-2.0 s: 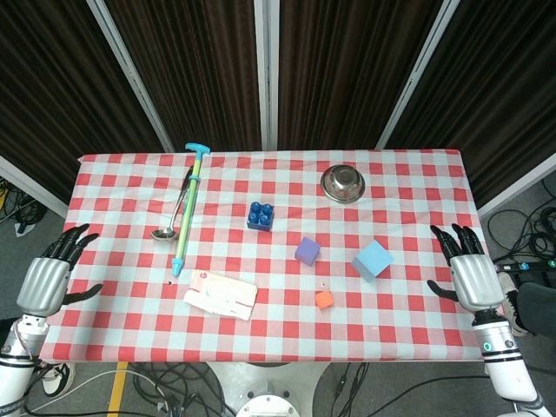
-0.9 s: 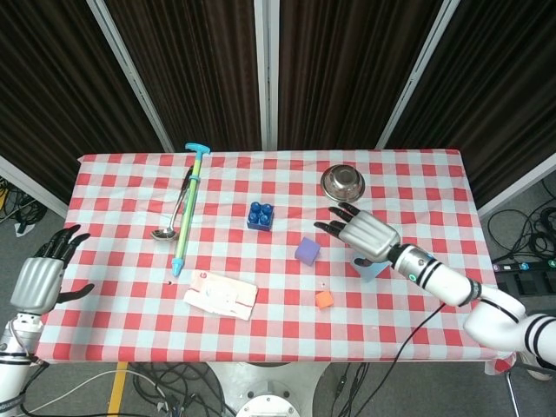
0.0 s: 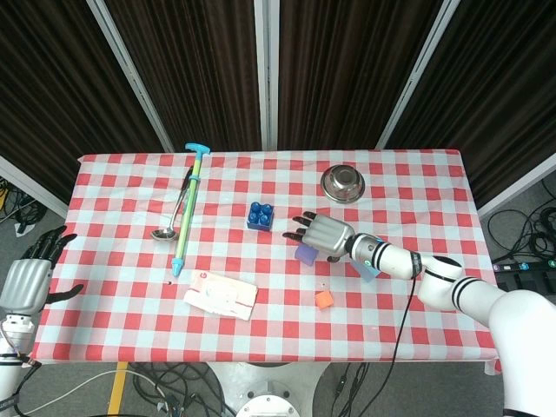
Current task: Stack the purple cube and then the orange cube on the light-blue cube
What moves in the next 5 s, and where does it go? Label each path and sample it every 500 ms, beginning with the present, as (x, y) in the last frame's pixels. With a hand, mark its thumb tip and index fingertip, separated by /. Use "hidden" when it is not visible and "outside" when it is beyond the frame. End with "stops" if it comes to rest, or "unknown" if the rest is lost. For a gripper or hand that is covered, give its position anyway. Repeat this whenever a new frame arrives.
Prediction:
purple cube: (308, 251) (308, 251) (306, 250) (306, 243) (323, 231) (360, 232) (383, 248) (386, 253) (383, 254) (380, 255) (378, 257)
right robot hand: (328, 259)/(283, 235) (319, 260)/(275, 236) (313, 258)/(273, 236) (311, 251)/(272, 227) (330, 239)/(290, 210) (370, 242)/(329, 207) (391, 257)/(354, 221) (393, 262)/(360, 225) (389, 263)/(356, 226) (386, 265)/(353, 228) (384, 266)/(351, 229)

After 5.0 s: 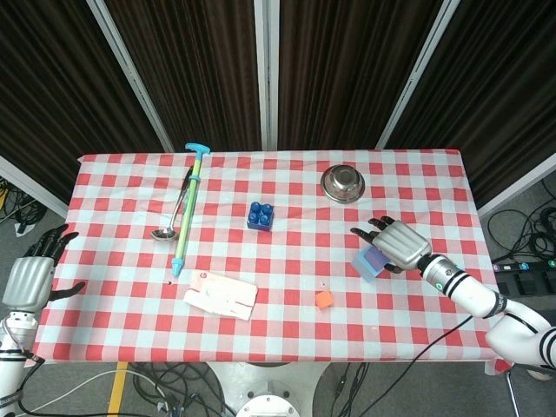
orange cube: (324, 300) (324, 300) (324, 300) (324, 300) (324, 300) (324, 300) (324, 300) (325, 300) (325, 297) (331, 281) (350, 251)
right robot hand: (384, 266)/(351, 229) (387, 268)/(351, 228) (372, 265)/(330, 222) (341, 291)/(297, 248) (330, 309)/(289, 269) (334, 307)/(298, 267) (332, 311)/(296, 273) (329, 310)/(294, 275) (327, 307)/(293, 271) (333, 291)/(299, 252) (353, 261)/(317, 218)

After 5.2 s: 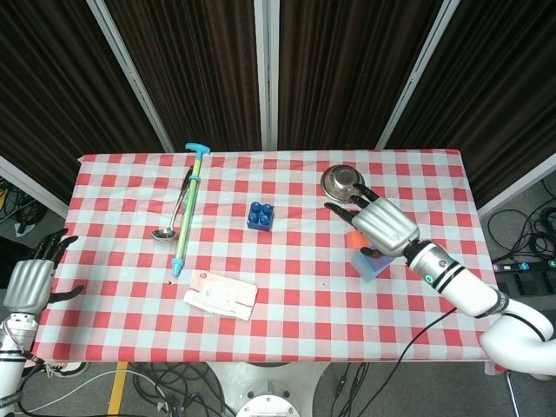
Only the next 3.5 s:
orange cube: (357, 239) (390, 252) (403, 251) (398, 248) (393, 248) (388, 248) stops
right robot hand: (361, 249)/(325, 204) (393, 262)/(356, 215) (406, 261)/(369, 217) (402, 257)/(363, 218) (398, 256)/(354, 223) (393, 257)/(350, 225) stops

